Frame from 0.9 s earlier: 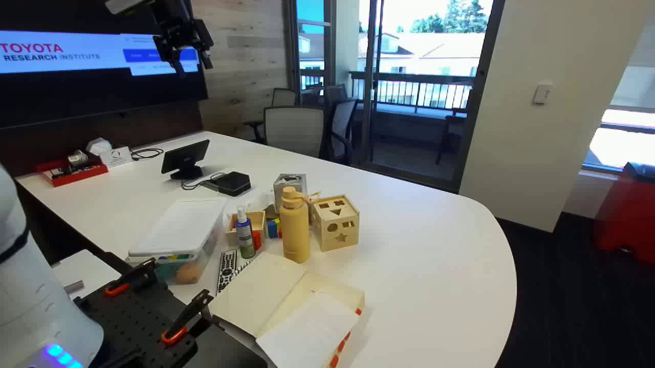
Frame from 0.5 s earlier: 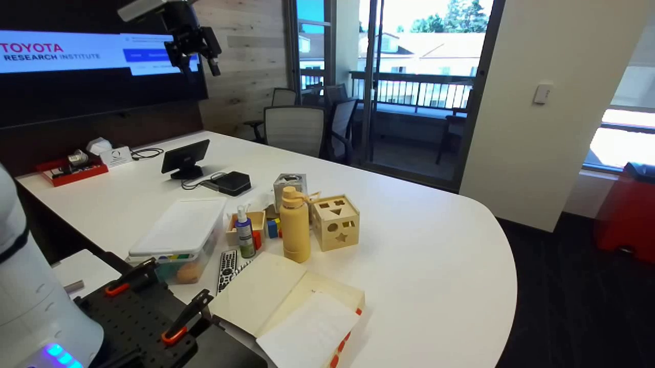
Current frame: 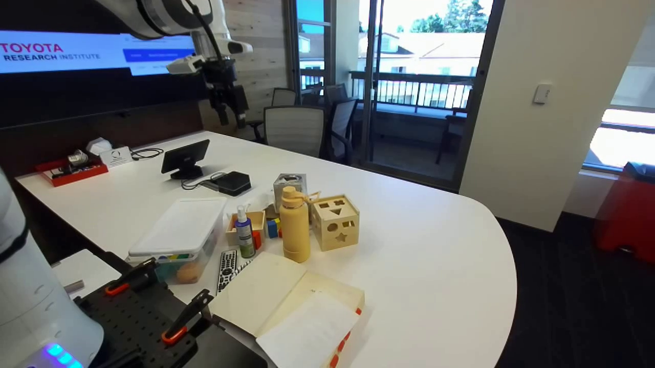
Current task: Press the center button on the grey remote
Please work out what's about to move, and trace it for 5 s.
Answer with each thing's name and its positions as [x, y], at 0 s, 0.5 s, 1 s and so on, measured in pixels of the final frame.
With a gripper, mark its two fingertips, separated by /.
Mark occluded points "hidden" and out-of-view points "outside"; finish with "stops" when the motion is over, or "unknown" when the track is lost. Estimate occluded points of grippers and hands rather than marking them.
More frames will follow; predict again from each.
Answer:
gripper: [243, 127]/[226, 124] [235, 182]/[226, 172] [225, 223]/[222, 208] [219, 238]/[219, 231] [219, 249]/[219, 249] [222, 258]/[222, 257] [224, 268]/[224, 268] [225, 272]/[225, 271] stops

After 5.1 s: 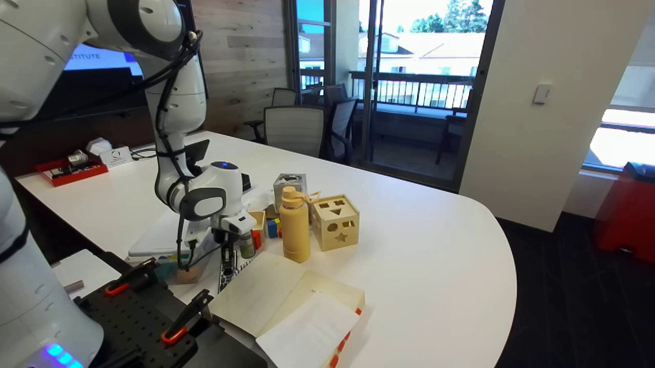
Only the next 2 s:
gripper: [229, 271]/[229, 271] [229, 271]/[229, 271] [223, 258]/[223, 258] [226, 230]/[226, 229] [230, 181]/[224, 176]

